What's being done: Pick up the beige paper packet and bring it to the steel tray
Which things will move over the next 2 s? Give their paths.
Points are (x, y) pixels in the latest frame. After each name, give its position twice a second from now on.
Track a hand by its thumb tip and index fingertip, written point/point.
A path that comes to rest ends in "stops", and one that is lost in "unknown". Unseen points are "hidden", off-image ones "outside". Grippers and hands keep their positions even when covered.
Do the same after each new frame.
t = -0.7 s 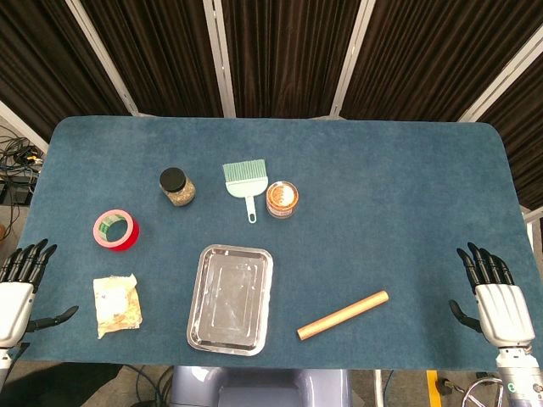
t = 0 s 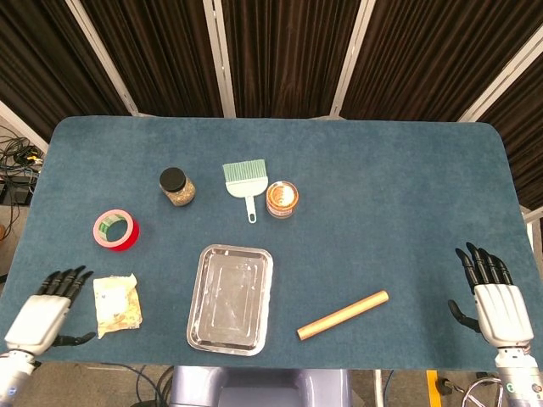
beige paper packet: (117, 304) (120, 315) (141, 311) (200, 294) (247, 298)
left hand: (94, 334)/(92, 272) (118, 330)/(114, 289) (148, 314)/(143, 286) (189, 298)/(193, 257) (212, 298)/(226, 246)

